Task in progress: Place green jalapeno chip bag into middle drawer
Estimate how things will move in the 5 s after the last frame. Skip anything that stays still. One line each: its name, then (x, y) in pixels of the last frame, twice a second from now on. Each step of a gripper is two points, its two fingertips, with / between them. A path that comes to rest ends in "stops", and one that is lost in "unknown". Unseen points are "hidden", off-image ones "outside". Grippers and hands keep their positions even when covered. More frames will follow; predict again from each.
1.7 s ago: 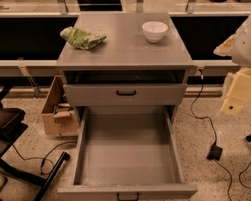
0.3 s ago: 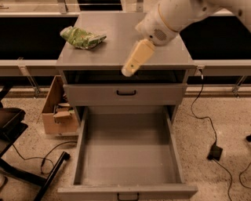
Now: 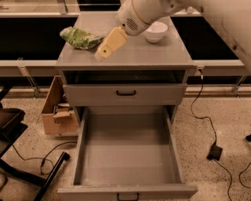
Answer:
green jalapeno chip bag: (82, 38) (82, 38) (82, 38) (82, 38) (82, 38) (82, 38) (81, 39) (79, 39) (75, 40) (77, 28) (90, 34)
robot gripper: (98, 58)/(117, 17) (92, 54)/(112, 18) (82, 44)/(100, 16) (71, 36)/(87, 14) (65, 37)/(80, 17) (64, 44)/(79, 25) (68, 49)/(81, 30) (74, 50)/(81, 36) (76, 49)/(78, 44) (78, 36)/(80, 31) (90, 41)/(92, 36)

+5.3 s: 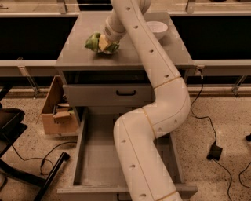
green jalapeno chip bag: (102, 43) (100, 45) (100, 44) (100, 40) (103, 44) (107, 51) (111, 58) (122, 63) (133, 68) (142, 80) (148, 106)
robot gripper: (102, 50)/(104, 45) (100, 52)/(102, 48) (100, 51)/(102, 46) (101, 47)/(102, 42) (103, 50)/(105, 45) (106, 56)/(109, 52) (110, 62)/(112, 58) (119, 66)/(122, 62) (128, 70)/(132, 66) (137, 82)/(141, 77) (144, 109)/(148, 104)

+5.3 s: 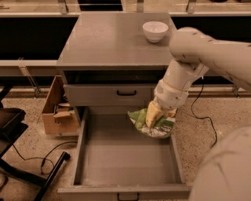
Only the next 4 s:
green jalapeno chip bag: (152, 123) hidden hidden hidden hidden (142, 156) (142, 158) (141, 162) (140, 170)
robot gripper: (149, 127)/(153, 122) (151, 137)/(154, 132) (151, 142)/(154, 137) (149, 146)/(152, 142) (144, 155)/(147, 151) (140, 161)/(143, 157) (139, 161)/(145, 157) (136, 161)/(150, 158) (130, 161)/(156, 157)

